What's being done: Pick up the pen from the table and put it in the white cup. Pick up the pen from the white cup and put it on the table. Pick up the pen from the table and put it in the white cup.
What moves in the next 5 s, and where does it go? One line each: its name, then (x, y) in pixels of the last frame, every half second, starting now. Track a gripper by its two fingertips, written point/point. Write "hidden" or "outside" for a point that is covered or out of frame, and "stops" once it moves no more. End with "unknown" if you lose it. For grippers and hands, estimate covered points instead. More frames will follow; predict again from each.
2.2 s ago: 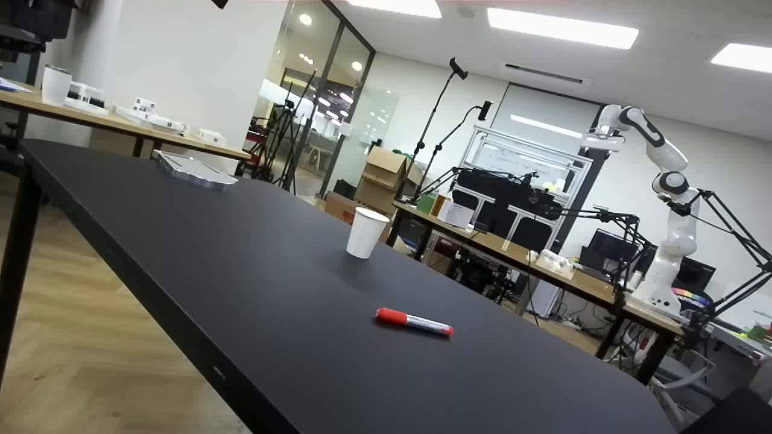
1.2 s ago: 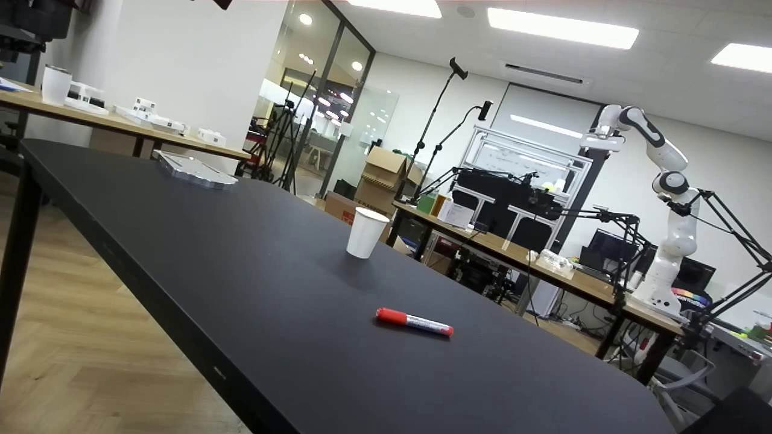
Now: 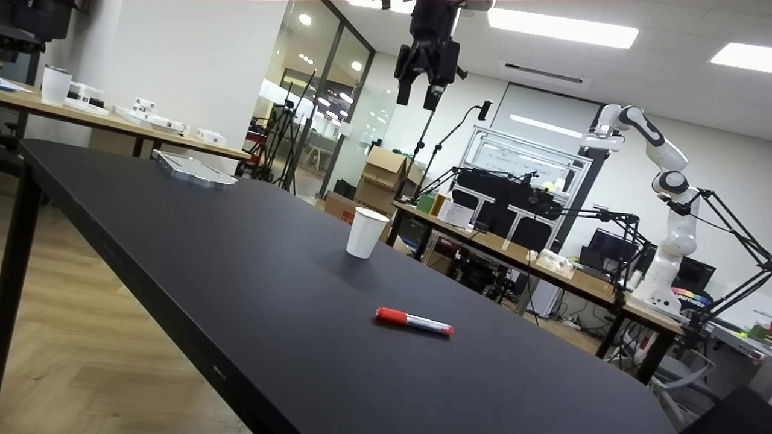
red marker pen: (414, 322) (414, 322) (414, 322) (414, 322) (414, 322) (414, 322) (414, 322) (414, 322) (414, 322) (410, 315) (404, 265)
gripper: (428, 109)/(403, 104) (439, 118)/(424, 115) (439, 116)/(425, 115) (444, 127)/(430, 124) (470, 209)/(461, 194) (439, 276)/(436, 254) (422, 304)/(419, 280) (409, 320)/(406, 295) (405, 330)/(403, 311) (406, 324)/(406, 318) (394, 267)/(396, 264)

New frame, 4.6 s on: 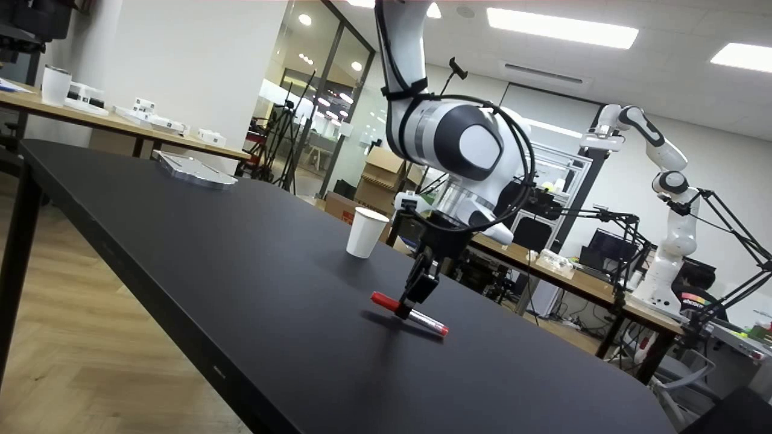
red marker pen: (409, 313) (403, 254) (405, 204) (394, 174) (376, 178) (369, 187) (365, 198) (359, 220) stops
gripper: (401, 317)/(401, 313) (395, 253)/(397, 251) (397, 202)/(401, 201) (388, 172)/(392, 171) (368, 176)/(373, 176) (363, 185)/(368, 185) (359, 196)/(364, 195) (356, 200)/(368, 199) (361, 194)/(382, 190) (362, 194)/(384, 190) (352, 202)/(373, 198)

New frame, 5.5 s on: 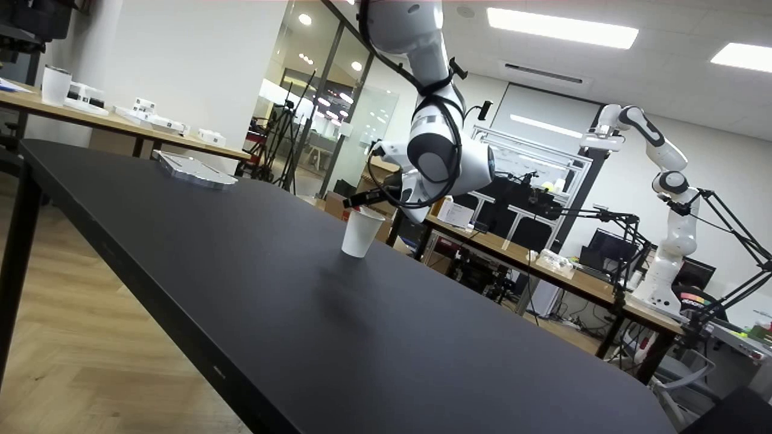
red marker pen: (355, 225) (362, 218) (370, 202) (375, 169) (348, 153) (321, 136) (279, 160) (248, 186) (233, 201) (225, 216) (222, 225)
gripper: (345, 206)/(358, 203) (351, 202)/(356, 201) (361, 186)/(366, 185) (372, 148)/(376, 147) (358, 115)/(361, 114) (306, 121)/(306, 119) (257, 157)/(255, 153) (223, 189)/(220, 184) (205, 204)/(201, 199) (198, 222)/(195, 217) (206, 223)/(193, 208)

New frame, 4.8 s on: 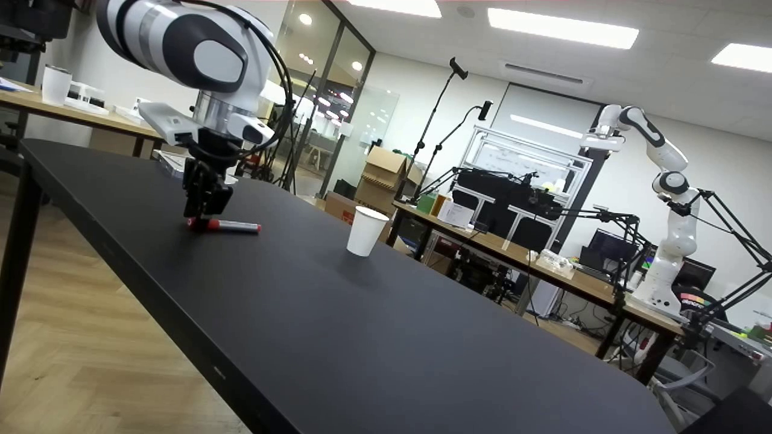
red marker pen: (222, 225) (222, 224) (222, 224) (222, 224) (226, 222) (256, 209) (287, 195) (316, 185) (340, 186) (365, 187) (385, 190)
gripper: (201, 227)/(191, 216) (220, 217)/(203, 197) (243, 219)/(226, 200) (246, 233)/(230, 213) (251, 232)/(242, 221) (266, 227)/(263, 223) (306, 203)/(303, 199) (346, 180)/(343, 176) (376, 170)/(373, 167) (395, 177)/(392, 173) (409, 186)/(406, 183)

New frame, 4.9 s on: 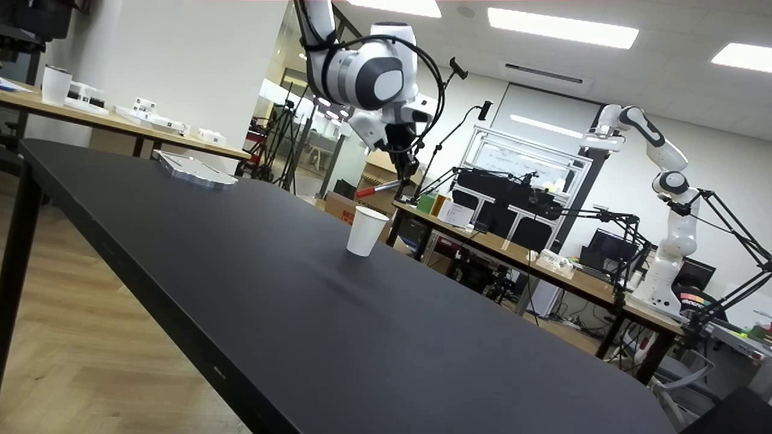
red marker pen: (382, 188) (391, 195) (397, 202) (396, 207) (393, 210) (393, 210) (392, 211) (391, 211) (389, 211) (386, 212) (381, 215)
gripper: (406, 184)/(403, 180) (416, 190)/(413, 186) (421, 197)/(418, 193) (419, 202)/(416, 199) (416, 205)/(413, 202) (416, 206)/(413, 202) (416, 206)/(413, 202) (414, 207)/(410, 204) (410, 207)/(407, 204) stops

